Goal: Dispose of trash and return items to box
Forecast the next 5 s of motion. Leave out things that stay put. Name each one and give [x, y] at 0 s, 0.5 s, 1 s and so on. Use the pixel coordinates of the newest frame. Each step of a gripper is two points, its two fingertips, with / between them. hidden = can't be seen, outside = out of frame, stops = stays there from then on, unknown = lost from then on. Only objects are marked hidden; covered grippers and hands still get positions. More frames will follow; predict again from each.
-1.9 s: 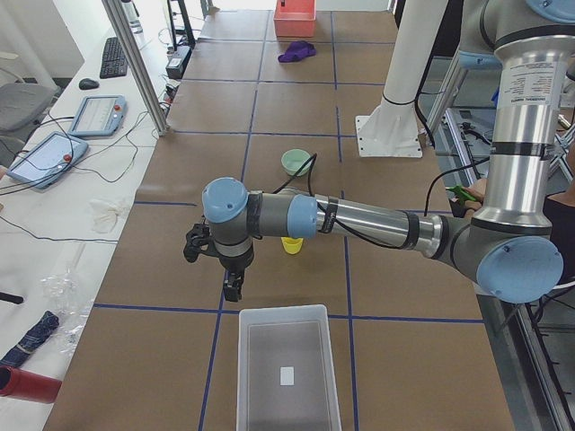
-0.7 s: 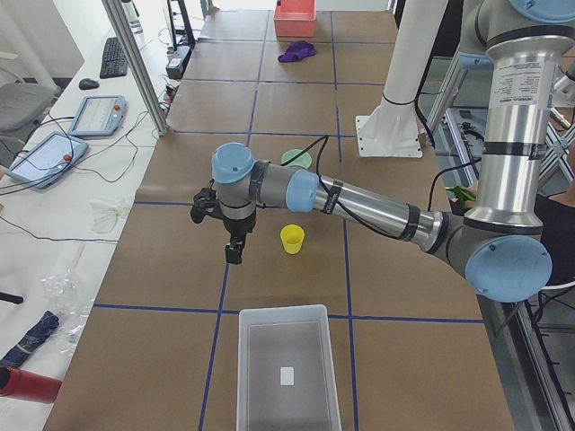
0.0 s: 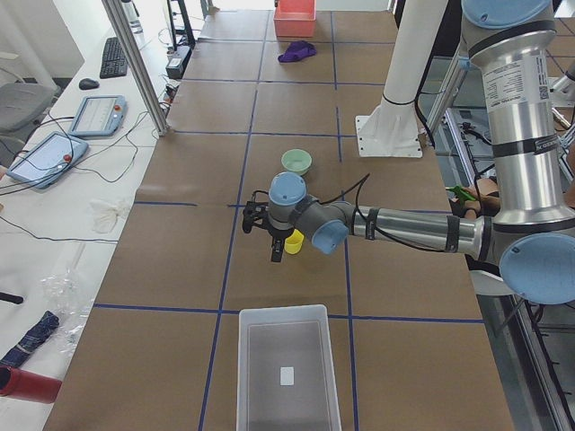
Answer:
yellow cup: [292, 239] [292, 239] [291, 238] [290, 238] [289, 228] [288, 214] [270, 206] [249, 200] [231, 207] [221, 240] [222, 274]
robot's left gripper: [281, 257]/[285, 232] [288, 259]/[290, 235] [289, 259]/[291, 236] [289, 251]/[289, 243] [289, 239]/[289, 238] [287, 221]/[287, 220] [256, 210]/[257, 209] [236, 201]/[237, 200] [228, 211]/[228, 210] [216, 241]/[216, 240] [205, 287]/[206, 286]
robot's right gripper: [277, 9]/[278, 3] [276, 9]/[277, 3] [276, 9]/[277, 3] [276, 9]/[277, 3] [276, 9]/[277, 4] [279, 21]/[279, 15] [290, 40]/[288, 33] [299, 49]/[296, 42] [302, 53]/[299, 46] [300, 52]/[300, 51] [298, 48]/[298, 48]

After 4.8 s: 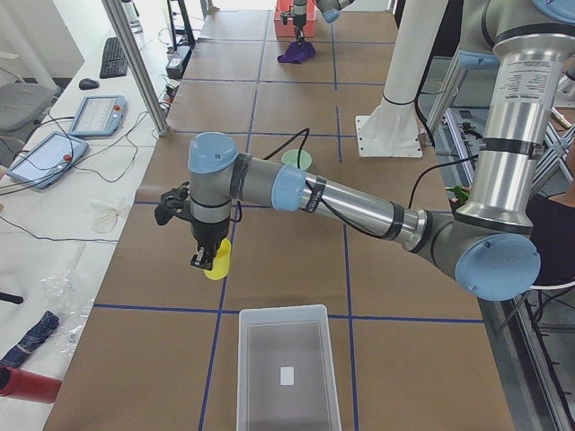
yellow cup: [216, 259] [232, 296] [248, 333] [265, 348] [282, 345] stops
purple cloth: [297, 52] [293, 40] [288, 28] [281, 17] [272, 7] [277, 4] [283, 2] [290, 3] [298, 6] [297, 12] [296, 13]
robot's left gripper: [209, 267]/[210, 266] [205, 313]/[205, 312] [238, 352]/[239, 350] [270, 363]/[270, 361] [280, 355]/[280, 353] [275, 355]/[280, 344] [245, 339]/[261, 311] [215, 294]/[232, 266] [201, 265]/[217, 238] [205, 232]/[217, 206] [228, 205]/[236, 181]
robot's right gripper: [300, 50]/[299, 50] [296, 39]/[296, 38] [288, 13]/[288, 12] outside outside outside outside outside outside outside outside

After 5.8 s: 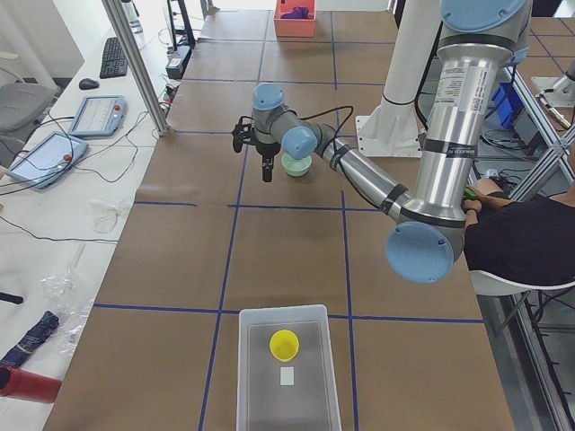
light green bowl: [296, 163] [296, 163] [296, 163] [296, 162] [295, 162] [289, 162] [273, 163] [256, 164] [250, 214] [244, 270] [239, 326]
robot's left gripper: [266, 182]/[268, 160] [280, 178]/[280, 157] [290, 176]/[289, 157] [296, 180]/[293, 163] [298, 179]/[296, 170] [297, 170]/[297, 169] [279, 164]/[279, 163] [257, 174]/[257, 173] [235, 203]/[235, 203] [214, 256]/[214, 255] [223, 337]/[224, 336]

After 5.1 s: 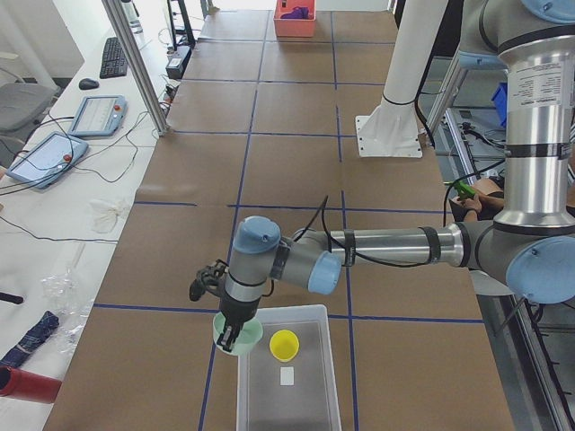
light green bowl: [238, 333] [253, 369] [268, 404] [271, 411] stops
robot's left gripper: [227, 349]/[228, 348] [263, 400]/[264, 399] [266, 417]/[275, 397] [249, 395]/[265, 361] [251, 344]/[260, 310] [255, 314]/[261, 282] [255, 307]/[262, 275] [247, 306]/[254, 275] [239, 305]/[247, 273] [243, 308]/[250, 276] [249, 311]/[257, 279]

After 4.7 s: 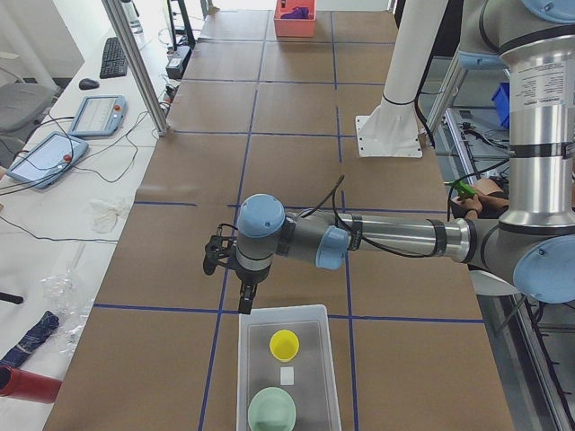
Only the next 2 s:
robot's left gripper: [244, 309]/[251, 277] [252, 311]/[260, 280] stops

